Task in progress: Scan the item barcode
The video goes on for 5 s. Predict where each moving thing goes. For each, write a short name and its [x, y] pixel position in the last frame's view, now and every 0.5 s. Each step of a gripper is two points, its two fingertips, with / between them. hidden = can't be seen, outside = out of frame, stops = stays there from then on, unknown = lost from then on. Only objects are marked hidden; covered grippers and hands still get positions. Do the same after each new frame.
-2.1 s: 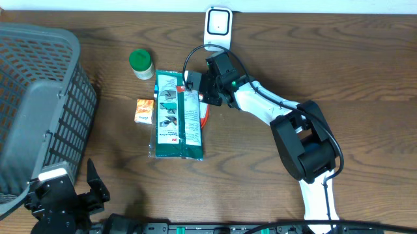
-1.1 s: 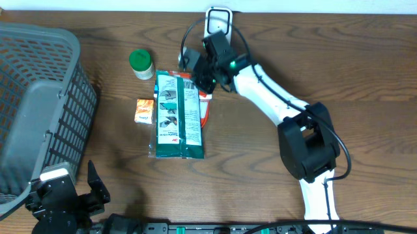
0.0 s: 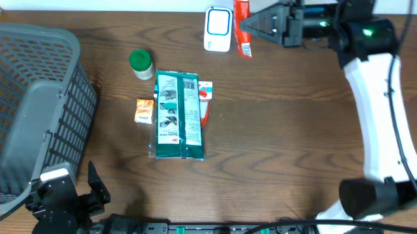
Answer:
red sachet: [242, 25] [260, 31] [267, 17] [266, 14] [266, 13] [267, 10] [260, 13] [251, 18] [241, 26] [226, 15] [219, 15]
robot's right gripper: [242, 26]/[242, 26] [259, 43]/[259, 43] [268, 6]/[268, 6] outside outside outside [269, 19]/[269, 19] [256, 27]/[256, 27] [240, 31]/[240, 31] [222, 6]/[222, 6] [221, 25]/[221, 25]

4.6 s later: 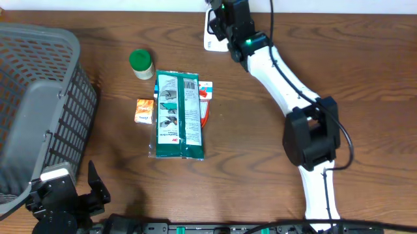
red sachet: [223, 13] [218, 15] [210, 13] [214, 11] [272, 11] [339, 16] hidden hidden hidden hidden hidden
robot's right gripper: [222, 11]/[222, 11] [221, 22]/[221, 22] [213, 15]/[213, 15] [213, 21]/[213, 21] outside [382, 36]/[382, 36] outside outside outside outside outside

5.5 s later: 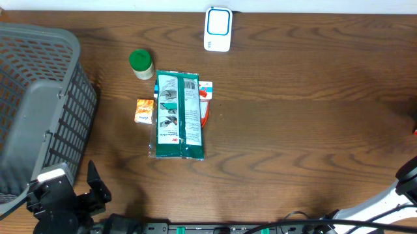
red sachet: [416, 131] hidden hidden hidden hidden hidden [416, 140] [416, 140] hidden [416, 140] [416, 140]
robot's left gripper: [62, 163]/[101, 153] [64, 167]/[102, 156] [64, 167]/[102, 156] [64, 167]/[102, 156] [64, 167]/[102, 156] [64, 167]/[102, 156] [64, 167]/[102, 156] [64, 167]/[102, 156] [64, 166]/[102, 156] [63, 161]/[101, 151] [85, 139]/[119, 129]
robot's right gripper: outside outside outside outside outside [405, 111]/outside outside [376, 64]/[406, 75] [266, 49]/[295, 47] [221, 88]/[247, 87] [205, 96]/[226, 99]

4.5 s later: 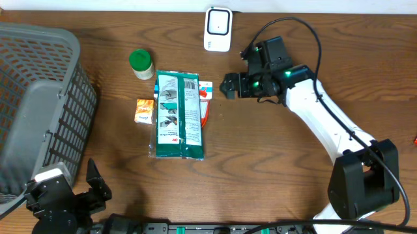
robot's left gripper: [63, 161]/[101, 151] [85, 139]/[119, 129] [112, 114]/[141, 107] [111, 113]/[140, 106] [107, 113]/[136, 106] [109, 115]/[138, 108] [111, 115]/[139, 109] [113, 115]/[141, 109] [113, 115]/[142, 109] [116, 115]/[145, 109] [120, 111]/[148, 105]
robot's right gripper: [221, 88]/[247, 87] [205, 96]/[226, 99] [204, 113]/[218, 117] [189, 123]/[202, 126] [189, 123]/[202, 126] [189, 122]/[203, 125] [185, 122]/[200, 123] [187, 124]/[196, 126] [192, 126]/[192, 126] [193, 125]/[193, 125] [200, 123]/[200, 123]

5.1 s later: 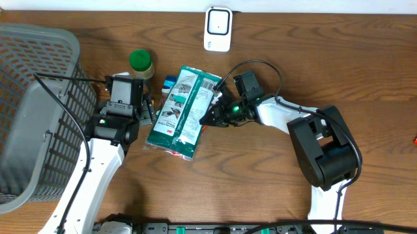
green 3M glove package: [185, 112] [185, 113] [186, 113] [186, 113] [186, 113] [187, 113] [189, 112] [191, 109] [191, 105] [191, 108] [194, 110]
robot's left gripper: [120, 109]/[148, 103] [132, 107]/[158, 101] [151, 115]/[171, 106] [157, 114]/[174, 105] [159, 118]/[174, 109] [169, 121]/[171, 120] [172, 120]/[172, 120] [177, 117]/[178, 117] [178, 117]/[178, 117] [173, 124]/[174, 124] [180, 123]/[180, 123]
robot's right gripper: [201, 123]/[201, 123] [201, 123]/[201, 123] [201, 124]/[201, 124] [201, 125]/[201, 125] [201, 125]/[201, 125] [202, 124]/[202, 124] [194, 121]/[205, 124] [197, 117]/[206, 121] [203, 113]/[203, 113] [203, 116]/[203, 116] [208, 120]/[208, 120]

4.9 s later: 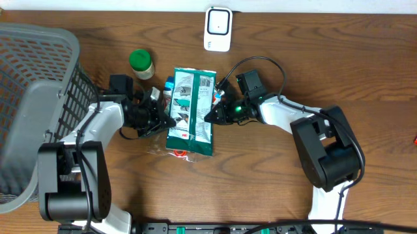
green 3M glove package: [192, 111] [203, 106] [206, 106] [206, 100] [212, 90] [222, 90] [224, 97] [225, 100] [224, 109] [223, 91] [223, 67]
robot's left gripper: [177, 124]/[178, 124] [186, 116]/[187, 116] [187, 116]/[188, 116] [183, 114]/[185, 115] [178, 111]/[184, 112] [162, 104]/[177, 104] [161, 99]/[177, 100] stops
robot's right gripper: [206, 120]/[206, 120] [216, 116]/[216, 116] [219, 114]/[219, 114] [219, 111]/[219, 111] [221, 103]/[221, 103] [234, 102]/[234, 102] [237, 115]/[237, 115] [241, 119]/[241, 119] [242, 124]/[242, 124] [242, 125]/[242, 125] [241, 95]/[241, 95]

